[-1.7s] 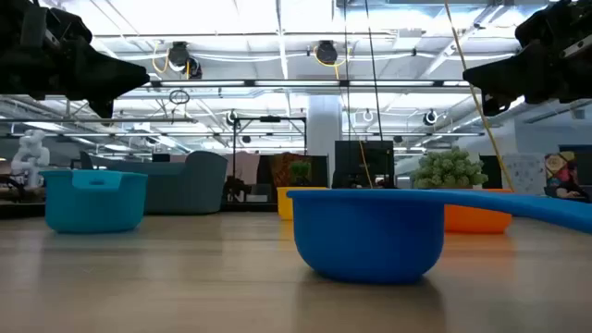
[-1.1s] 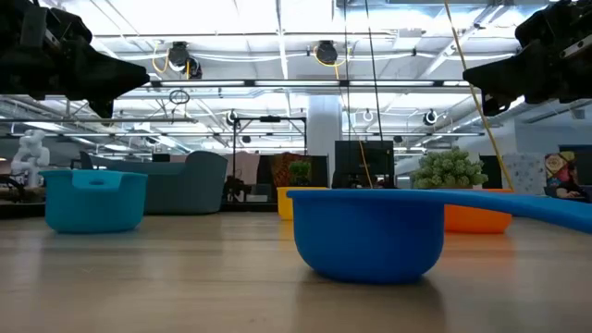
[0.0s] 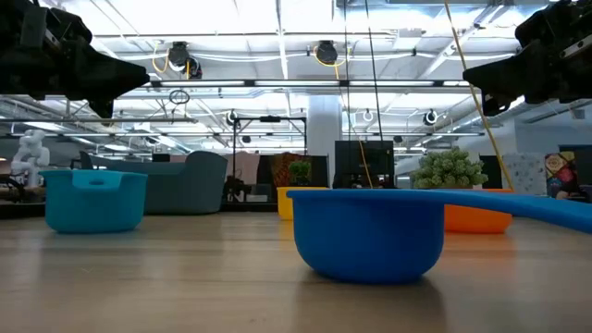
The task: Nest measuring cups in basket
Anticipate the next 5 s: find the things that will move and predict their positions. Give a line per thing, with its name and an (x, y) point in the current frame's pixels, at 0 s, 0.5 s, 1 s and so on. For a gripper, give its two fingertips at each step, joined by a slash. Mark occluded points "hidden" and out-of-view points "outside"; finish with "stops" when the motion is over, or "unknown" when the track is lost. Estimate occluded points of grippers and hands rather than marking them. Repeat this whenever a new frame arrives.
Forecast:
robot's left gripper: (151, 80)/(147, 74) (151, 80)/(147, 74) (149, 79)/(145, 71) (145, 72)/(141, 62) (126, 10)/outside (123, 72)/(95, 45) (107, 81)/(80, 58) (115, 116)/(93, 100) (126, 117)/(111, 105) (112, 117)/(96, 102) (68, 161)/(64, 162)
robot's right gripper: (467, 86)/(467, 86) (467, 86)/(467, 86) (467, 87)/(467, 87) (467, 86)/(467, 86) (468, 39)/(468, 39) (479, 1)/(479, 1) outside outside outside (402, 2)/(395, 16) (408, 30)/(399, 46)

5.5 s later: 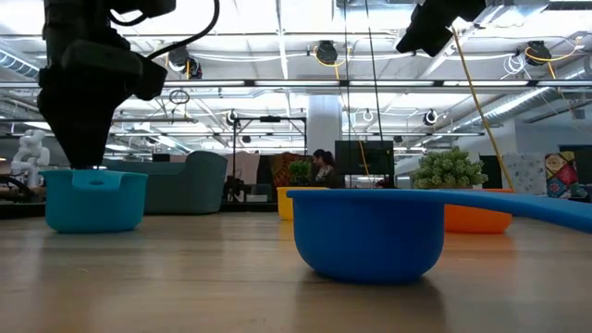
teal measuring cup: (95, 201) (95, 201) (99, 200) (131, 195) (198, 183) (249, 173) (268, 181) (279, 199) (285, 200) stops
robot's left gripper: (80, 172)/(92, 168) (77, 179)/(93, 179) (93, 200)/(105, 200) (139, 197)/(140, 197) (212, 180)/(212, 180) (250, 170)/(250, 170) (291, 185)/(291, 185) (297, 180)/(296, 180) (297, 154)/(296, 157) (299, 149)/(293, 154) (293, 170)/(293, 172)
robot's right gripper: (408, 30)/(400, 46) (414, 27)/(404, 43) (420, 34)/(409, 49) (421, 34)/(410, 50) (424, 35)/(413, 51) (427, 35)/(416, 51) (458, 25)/(444, 43) (458, 26)/(445, 45) (462, 47)/(449, 64) (467, 39)/(453, 57) (466, 39)/(453, 57)

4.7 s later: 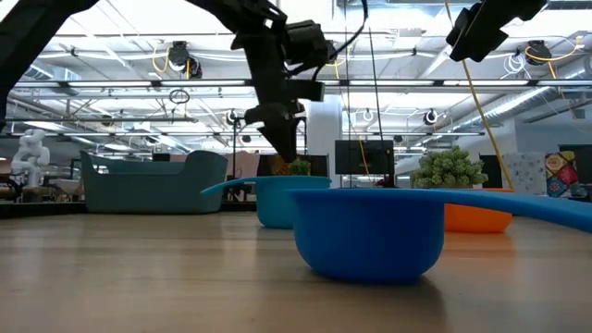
robot's left gripper: (295, 159)/(291, 162) (295, 182)/(295, 185) (307, 185)/(311, 188) (307, 185)/(305, 188) (297, 184)/(291, 188) (290, 162)/(286, 165) (290, 173)/(288, 175) (289, 195)/(288, 197) (286, 190)/(285, 194) (280, 165)/(271, 167) (277, 169)/(269, 171)

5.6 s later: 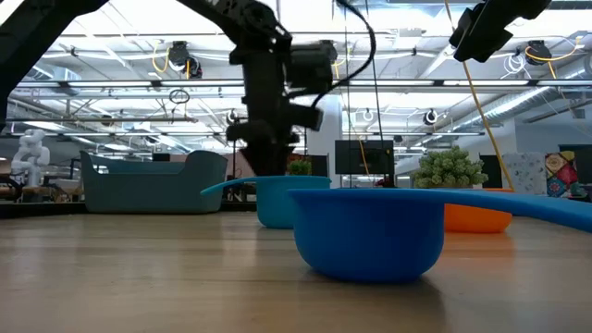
yellow measuring cup: hidden (278, 203) (286, 173) (299, 117) (310, 91) (320, 69) (321, 67) stops
robot's left gripper: (279, 193)/(270, 197) (272, 201)/(269, 203) (273, 187)/(273, 187) (285, 101)/(285, 101) (301, 81)/(300, 81) (303, 75)/(302, 76) (305, 72)/(304, 72) stops
robot's right gripper: (471, 38)/(457, 57) (470, 37)/(457, 56) (436, 72)/(435, 81) (396, 45)/(395, 67) (379, 29)/(377, 52) (360, 32)/(359, 56) (360, 35)/(359, 53) (361, 34)/(361, 36) (364, 11)/(361, 40) (364, 12)/(362, 45) (359, 27)/(358, 38)

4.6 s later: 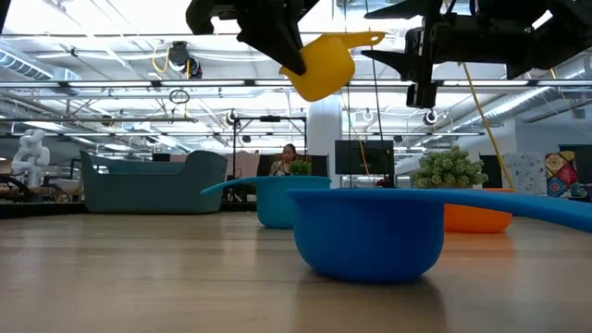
yellow measuring cup: (324, 65) (325, 65) (326, 61) (323, 67) (319, 76) (315, 85) hidden hidden hidden hidden hidden
robot's left gripper: (305, 72)/(305, 73) (307, 70)/(306, 71) (309, 67)/(308, 67) (312, 60)/(311, 60) (317, 60)/(309, 63) (326, 42)/(323, 43) (316, 10)/(332, 7) outside outside outside outside
robot's right gripper: (364, 14)/(361, 46) (356, 31)/(356, 34) (356, 16)/(354, 34) (356, 21)/(354, 34) (356, 30)/(356, 30) (350, 53)/(350, 53) (367, 10)/(367, 10) outside outside outside outside

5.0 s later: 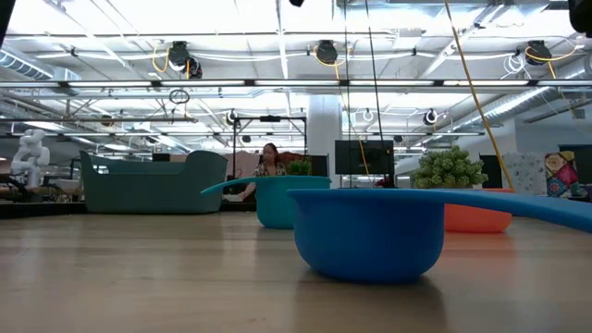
yellow measuring cup: hidden hidden (302, 12) (225, 64) (234, 92) (263, 118) (272, 129) (277, 128) (279, 135) (277, 149) (276, 164)
robot's left gripper: outside outside (301, 21)/(301, 20) (258, 44)/(255, 44) (280, 107)/(277, 107) (300, 116)/(297, 117) (305, 124)/(302, 124) (307, 123)/(303, 123) (310, 126)/(303, 127) (298, 151)/(290, 152) (303, 147)/(295, 148)

